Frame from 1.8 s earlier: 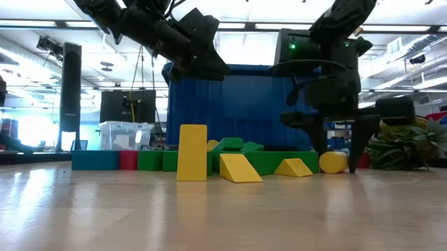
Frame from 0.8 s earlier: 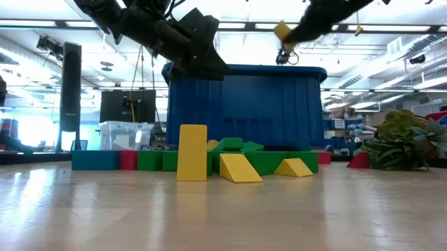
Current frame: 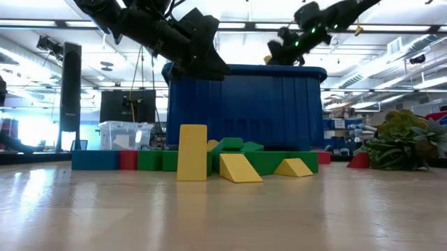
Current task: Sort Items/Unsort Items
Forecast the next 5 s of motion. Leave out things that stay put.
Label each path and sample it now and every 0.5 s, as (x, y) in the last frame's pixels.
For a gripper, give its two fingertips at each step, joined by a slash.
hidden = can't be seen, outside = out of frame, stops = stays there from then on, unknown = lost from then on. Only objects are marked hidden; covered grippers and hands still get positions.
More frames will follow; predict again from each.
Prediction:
right gripper: (273, 65)/(268, 65) (277, 62)/(265, 59) (273, 43)/(267, 51) (274, 51)/(272, 66) (284, 122)/(293, 117) (288, 154)/(304, 156) (284, 119)/(295, 122) (280, 84)/(286, 88) (278, 66)/(278, 69) (281, 73)/(271, 73) (282, 78)/(266, 75)

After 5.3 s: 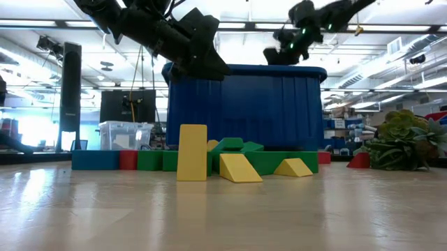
right gripper: (280, 73)/(267, 70) (262, 42)/(257, 38) (253, 50)/(252, 55) (248, 87)/(255, 90) (250, 93)/(259, 98) (254, 116)/(265, 122) (249, 138)/(258, 146) (249, 147)/(258, 153) (250, 157)/(258, 160) (252, 106)/(258, 109) (259, 53)/(261, 56)

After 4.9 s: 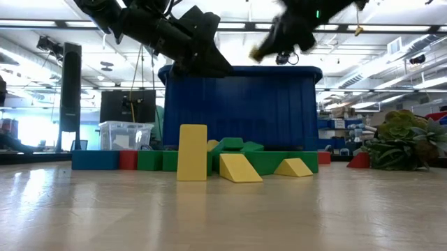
right gripper: (255, 54)/(258, 57) (273, 51)/(270, 49) (278, 79)/(268, 77) (277, 82)/(270, 84) (276, 85)/(271, 90) (275, 88)/(273, 97) (273, 117)/(272, 126) (282, 157)/(286, 162) (290, 141)/(290, 146) (281, 129)/(280, 136) (279, 151)/(287, 158)

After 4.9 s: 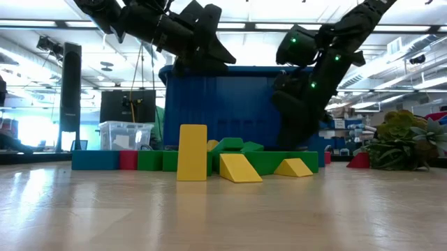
right gripper: (279, 149)/(286, 156) (281, 160)/(289, 164) (282, 160)/(288, 164) (281, 127)/(287, 131) (279, 70)/(287, 75) (277, 14)/(286, 20) (277, 39)/(278, 42) (277, 63)/(269, 63) (276, 73)/(262, 72) (264, 27)/(262, 37) (253, 56)/(249, 63)

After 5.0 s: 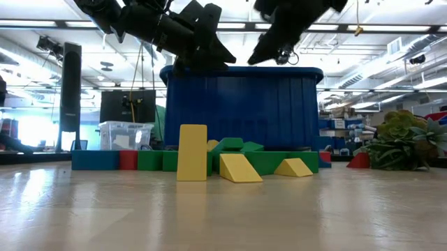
yellow wooden block: hidden hidden hidden hidden (265, 117) (267, 36) (275, 56) hidden hidden hidden hidden
yellow triangular block: (293, 168) (299, 169) (304, 169) (309, 169) stops
green rectangular block: (266, 162) (272, 163) (278, 163) (282, 164) stops
right gripper: (253, 56)/(249, 63) (253, 93)/(250, 100) (253, 130)/(251, 136) (253, 153)/(252, 159) (254, 119)/(252, 125) (256, 31)/(254, 35) (267, 54)/(263, 55) (274, 85)/(265, 83) (261, 50)/(261, 57) (269, 61)/(280, 68) (291, 103)/(314, 104)

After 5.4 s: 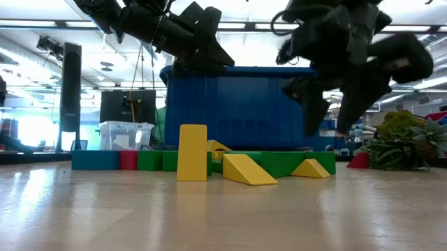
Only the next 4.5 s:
long yellow rectangular block: (192, 153) (192, 153) (192, 153) (192, 153) (212, 114) (233, 75) (280, 17) (270, 29) hidden hidden
right gripper: (309, 136)/(341, 133) (259, 110)/(266, 114) (219, 114)/(213, 121) (195, 142)/(189, 147) (212, 100)/(209, 105) (230, 59)/(228, 63) (278, 7)/(278, 10) (271, 22)/(269, 25) (274, 48)/(266, 48) (276, 74)/(263, 71)

